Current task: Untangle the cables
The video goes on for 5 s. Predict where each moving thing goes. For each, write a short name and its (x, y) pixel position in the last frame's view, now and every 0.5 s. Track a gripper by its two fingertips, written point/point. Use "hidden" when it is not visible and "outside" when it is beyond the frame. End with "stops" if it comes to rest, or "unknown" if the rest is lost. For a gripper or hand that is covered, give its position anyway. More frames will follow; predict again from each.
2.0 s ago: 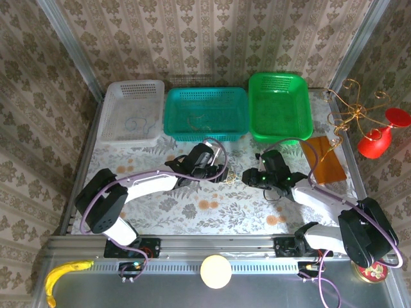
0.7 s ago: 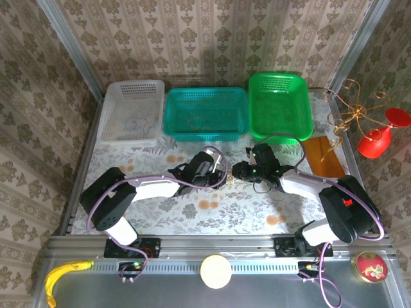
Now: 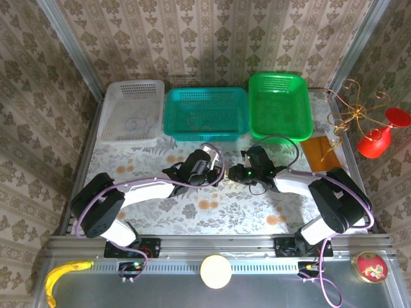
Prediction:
white cable: (226, 178) (224, 177) (222, 177) (222, 175) (222, 174) (223, 171) (227, 162) (227, 159) (227, 160) (227, 160) hidden
blue cable: (228, 176) (228, 177) (228, 177) (228, 177) (228, 176) (227, 173) (230, 163) (232, 160) (231, 160) (231, 160) hidden
yellow cable: (227, 180) (225, 180) (224, 180) (224, 179) (224, 178) (225, 175) (228, 167) (229, 164) (228, 165) (228, 164) hidden
white cable: (228, 180) (226, 180) (225, 180) (225, 179) (225, 178) (225, 175) (228, 165) (229, 162) (228, 162) (228, 162) hidden
robot's left gripper: (224, 171)/(224, 172) (224, 158)/(225, 158) (217, 165)/(218, 165) (218, 162)/(219, 162) (221, 163)/(221, 163) (225, 159)/(226, 159) (228, 144)/(228, 144) (223, 146)/(223, 146) (224, 147)/(224, 147) (227, 146)/(227, 146) (232, 147)/(232, 147)
robot's right gripper: (229, 175)/(232, 176) (231, 178)/(234, 179) (235, 169)/(241, 171) (227, 166)/(236, 168) (222, 166)/(231, 168) (222, 168)/(230, 170) (228, 171)/(236, 173) (235, 170)/(245, 171) (232, 169)/(242, 166) (223, 166)/(234, 163) (224, 157)/(231, 156)

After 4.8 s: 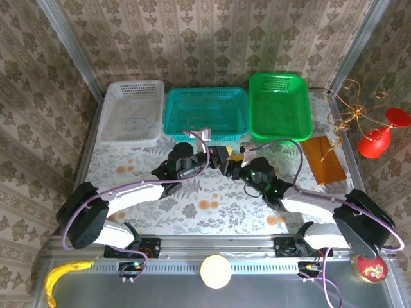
white cable: hidden (231, 155) (221, 149) (211, 153) (207, 161) (207, 162) (209, 158) (211, 144) (211, 146) (211, 142) (208, 119)
blue cable: hidden (233, 158) (230, 168) (220, 176) (216, 176) (216, 176) (216, 176) (216, 176) (216, 176) (216, 176) (218, 179)
yellow cable: hidden (232, 160) (228, 168) (217, 178) (213, 180) stops
white cable: hidden (232, 158) (227, 167) (216, 175) (211, 177) stops
robot's left gripper: (231, 148)/(231, 148) (232, 141)/(232, 141) (211, 127)/(211, 127) (203, 142)/(203, 142) (204, 146)/(204, 146) (205, 147)/(205, 147) (208, 148)/(209, 148) (200, 157)/(213, 160) (194, 169)/(212, 177) (209, 169)/(215, 172) (208, 172)/(214, 174)
robot's right gripper: (221, 159)/(232, 156) (231, 161)/(232, 161) (234, 171)/(234, 171) (228, 175)/(238, 175) (232, 157)/(244, 158) (223, 150)/(235, 152) (224, 135)/(226, 136) (227, 122)/(227, 122) (225, 119)/(226, 119) (220, 118)/(220, 118) (244, 68)/(244, 68)

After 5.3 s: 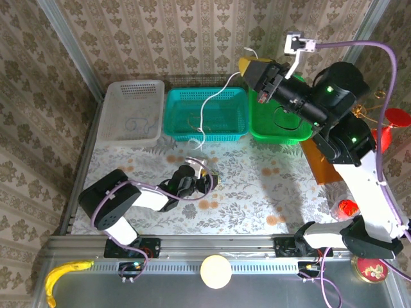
white cable: (207, 105) (224, 103) (239, 91) (247, 103) (259, 110) (265, 116) (270, 122) (274, 125) stops
robot's left gripper: (206, 171)/(217, 175) (203, 162)/(220, 168) (195, 157)/(213, 162) (189, 151)/(207, 155) (188, 151)/(206, 155) (188, 151)/(206, 155) (188, 151)/(206, 155) (186, 154)/(204, 157) (172, 169)/(190, 169) (173, 176)/(192, 175) (188, 168)/(209, 170)
robot's right gripper: (241, 60)/(242, 60) (239, 66)/(240, 66) (254, 60)/(254, 59) (266, 66)/(267, 66) (269, 83)/(270, 83) (265, 95)/(266, 95) (266, 103)/(276, 101) (240, 105)/(253, 102) (227, 155)/(237, 153) (228, 179)/(235, 179) (225, 179)/(230, 179)

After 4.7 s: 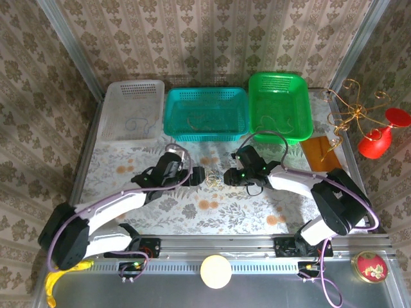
blue cable: (218, 180) (218, 180) (218, 179) (217, 176) (219, 170) (219, 171) (218, 164) (216, 149) (216, 141) (216, 139) (216, 137)
robot's left gripper: (181, 171)/(202, 171) (188, 172)/(208, 174) (188, 174)/(208, 176) (188, 174)/(208, 176) (188, 174)/(208, 176) (185, 165)/(204, 169) (204, 164)/(222, 172) (214, 167)/(224, 171) (210, 177)/(218, 180) (210, 173)/(222, 178) (215, 154)/(229, 164)
robot's right gripper: (226, 179)/(231, 179) (225, 180)/(230, 180) (224, 180)/(229, 180) (223, 177)/(223, 177) (228, 154)/(229, 154) (231, 156)/(231, 156) (229, 151)/(229, 150) (224, 131)/(224, 131) (237, 83)/(237, 83) (239, 88)/(240, 88) (222, 105)/(222, 105)

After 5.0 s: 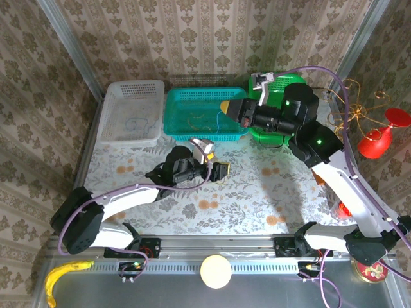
blue cable: (216, 137) (222, 116) (229, 95) (240, 95) (228, 121) (229, 131) (217, 139) (220, 143) (174, 92) (101, 51) (133, 114)
white cable: (215, 178) (213, 184) (212, 189) stops
robot's left gripper: (215, 154)/(229, 164) (215, 167)/(221, 170) (215, 176)/(220, 178) (211, 166)/(222, 171) (195, 149)/(211, 163) (207, 127)/(222, 144) (214, 120)/(224, 130) (225, 121)/(225, 121) (183, 78)/(183, 78) (116, 47)/(117, 47) (131, 86)/(135, 85)
robot's right gripper: (222, 105)/(222, 105) (217, 89)/(217, 89) (243, 34)/(243, 34) (237, 61)/(237, 61) (236, 85)/(237, 85) (228, 103)/(228, 103) (216, 118)/(217, 118) (214, 120)/(215, 120) (237, 131)/(244, 129) (234, 152)/(243, 152) (235, 158)/(246, 159)

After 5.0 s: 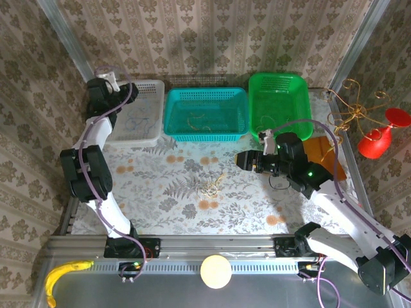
blue cable: (133, 114) (143, 117) stops
yellow cable: (216, 184) (216, 184) (216, 184) (216, 184) (218, 183) (221, 168) (224, 158) (227, 157) (229, 157) (230, 160) (234, 164)
robot's left gripper: (131, 87)/(136, 85) (130, 83)/(148, 79) (176, 141)/(196, 144) (186, 169)/(206, 175) (191, 174)/(211, 181) (192, 180)/(212, 186) (194, 178)/(213, 184) (204, 160)/(218, 164) (218, 165)/(227, 168) (230, 165)/(231, 165) (239, 172)/(240, 173)
robot's right gripper: (235, 158)/(246, 159) (237, 162)/(247, 163) (231, 170)/(239, 171) (220, 178)/(228, 179) (218, 174)/(220, 175) (223, 156)/(223, 156) (231, 149)/(232, 149) (230, 154)/(231, 154) (229, 153)/(229, 153) (229, 155)/(229, 155) (231, 147)/(232, 148)

